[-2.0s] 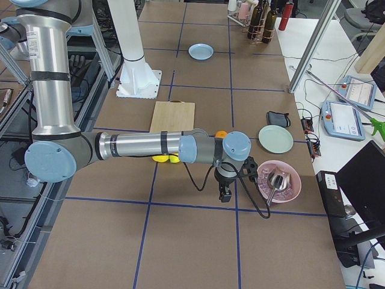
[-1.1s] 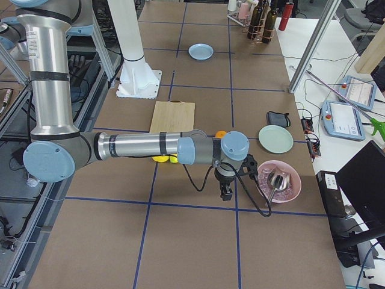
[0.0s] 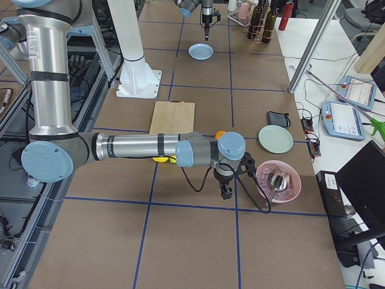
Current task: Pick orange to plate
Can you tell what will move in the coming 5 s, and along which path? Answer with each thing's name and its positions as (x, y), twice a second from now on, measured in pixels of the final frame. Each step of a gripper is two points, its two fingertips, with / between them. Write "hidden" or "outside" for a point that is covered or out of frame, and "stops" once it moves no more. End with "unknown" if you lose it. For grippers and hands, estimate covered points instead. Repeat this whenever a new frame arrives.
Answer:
light blue plate: (201, 52) (201, 52) (202, 53) (203, 55) (211, 71) (217, 84) (214, 87) stops
robot's left gripper: (207, 36)/(206, 40) (203, 43)/(203, 47) (202, 46)/(202, 48) (203, 48)/(203, 48) (214, 66)/(214, 66) (214, 77)/(214, 77) (211, 78)/(212, 79) (213, 67)/(215, 70) stops
robot's right gripper: (218, 174)/(223, 194) (217, 175)/(223, 195) (217, 175)/(222, 196) (217, 175)/(222, 195) (217, 173)/(222, 193) (219, 171)/(223, 191) (219, 163)/(224, 182) (222, 138)/(224, 155) (224, 125)/(225, 139) (221, 125)/(222, 138) (220, 127)/(221, 140)

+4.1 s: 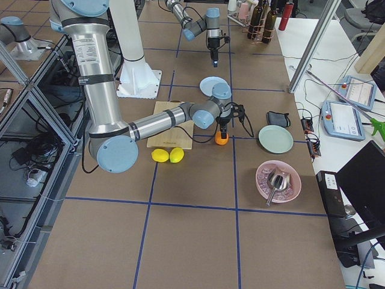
orange: (221, 138) (221, 138) (221, 138) (221, 138) (221, 138) (219, 124) (217, 105) (214, 85) stops
robot's left gripper: (213, 66)/(215, 68) (213, 66)/(215, 68) (213, 66)/(215, 68) (213, 66)/(215, 68) (213, 66)/(215, 68) (215, 60)/(217, 62) (216, 43)/(216, 44) (217, 33)/(215, 35) stops
robot's right gripper: (223, 124)/(224, 138) (221, 126)/(222, 139) (220, 128)/(221, 141) (220, 131)/(221, 143) (219, 132)/(221, 144) (221, 128)/(222, 138) (222, 102)/(222, 112) (214, 82)/(212, 91) stops

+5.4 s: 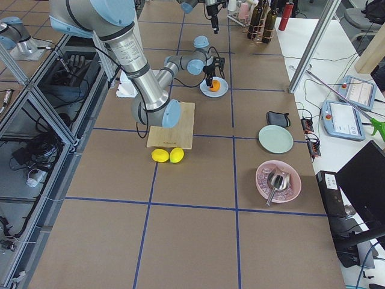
robot's left gripper: (217, 32)/(216, 35) (218, 29)/(215, 32) (223, 16)/(218, 20) outside/(221, 0) outside outside outside outside outside stops
robot's right gripper: (214, 77)/(211, 87) (211, 80)/(210, 91) (222, 109)/(225, 123) (237, 155)/(244, 173) (233, 168)/(242, 189) (229, 169)/(237, 189) (225, 168)/(232, 187) (221, 166)/(228, 185) (224, 172)/(232, 191) (224, 174)/(232, 193) (225, 171)/(233, 190)

